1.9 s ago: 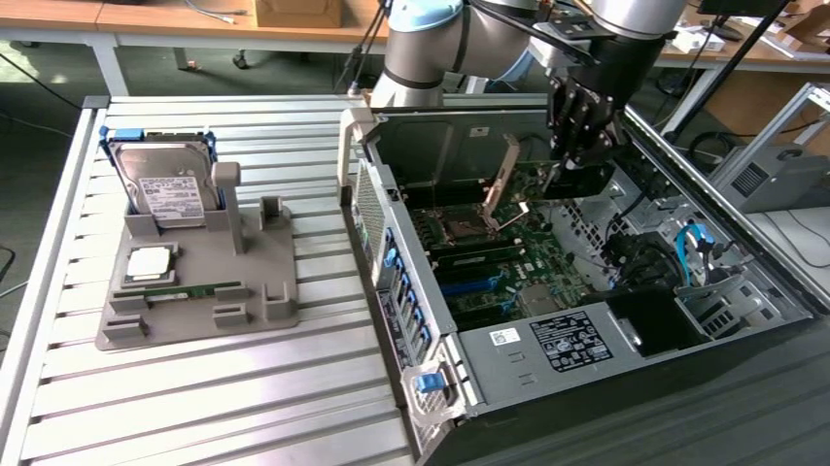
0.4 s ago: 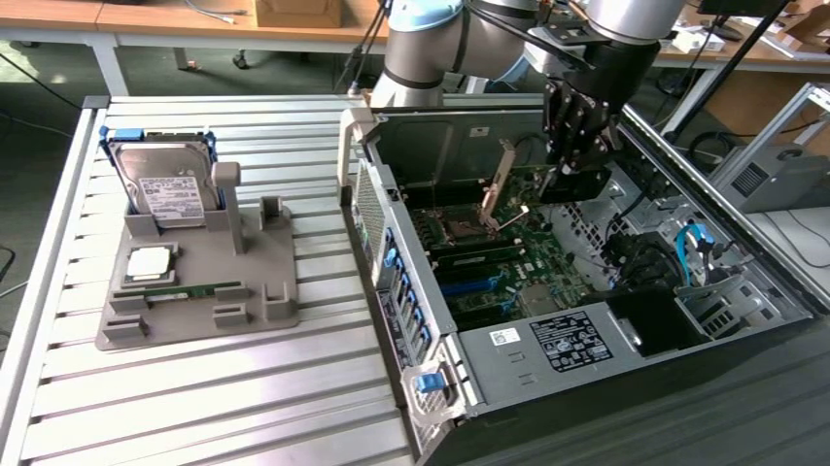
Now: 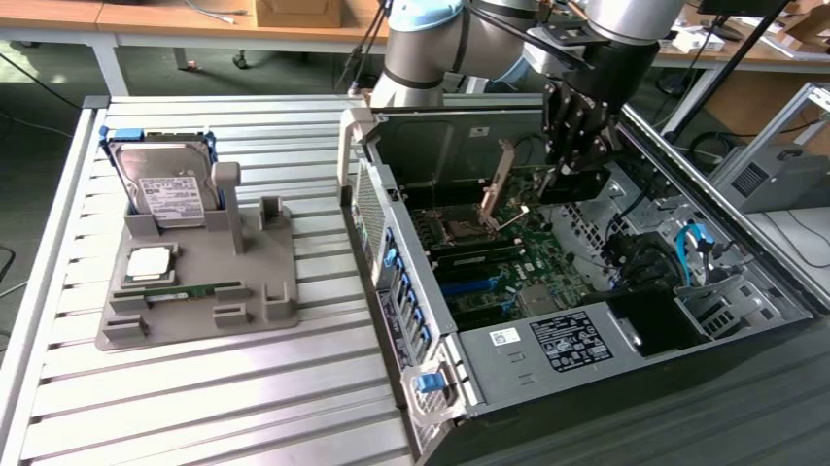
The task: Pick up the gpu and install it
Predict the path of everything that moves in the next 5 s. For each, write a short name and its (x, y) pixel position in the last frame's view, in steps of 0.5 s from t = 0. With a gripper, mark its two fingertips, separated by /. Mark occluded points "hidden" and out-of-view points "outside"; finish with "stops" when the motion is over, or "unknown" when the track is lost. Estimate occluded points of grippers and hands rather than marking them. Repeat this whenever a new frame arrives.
graphics card with metal bracket: (546, 184) (544, 186) (542, 187) (541, 188) (539, 189) (538, 190) (536, 191) (535, 192) (535, 192) stops
gripper: (550, 173)/(557, 183) (550, 174)/(556, 183) (547, 176)/(553, 185) (546, 176)/(552, 186) (545, 177)/(552, 186) (542, 180)/(548, 189) (541, 180)/(547, 190) (540, 181)/(547, 190) (539, 181)/(546, 191) (539, 182)/(545, 191) (534, 188)/(541, 197)

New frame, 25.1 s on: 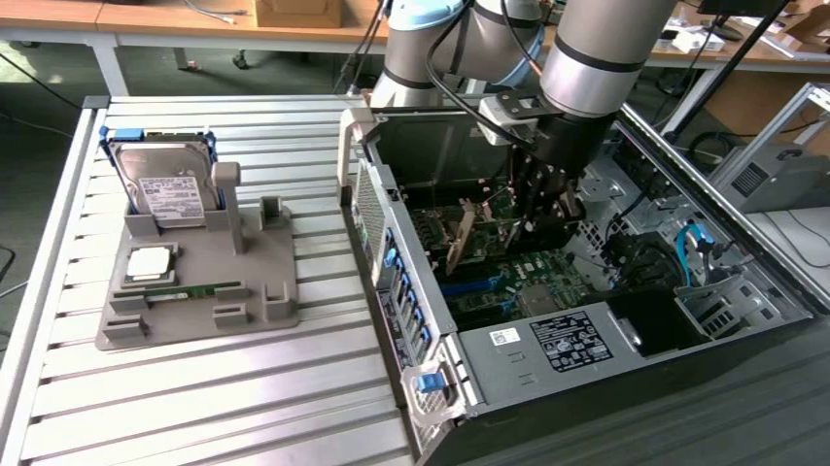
graphics card with metal bracket: (510, 236) (510, 237) (508, 238) (506, 240) (503, 242) (500, 245) (497, 247) (494, 250) stops
gripper: (517, 227)/(523, 237) (516, 227)/(522, 238) (514, 228)/(520, 238) (511, 230)/(517, 240) (508, 232)/(514, 243) (508, 235)/(514, 246) (504, 238)/(510, 249) (500, 241)/(505, 252) stops

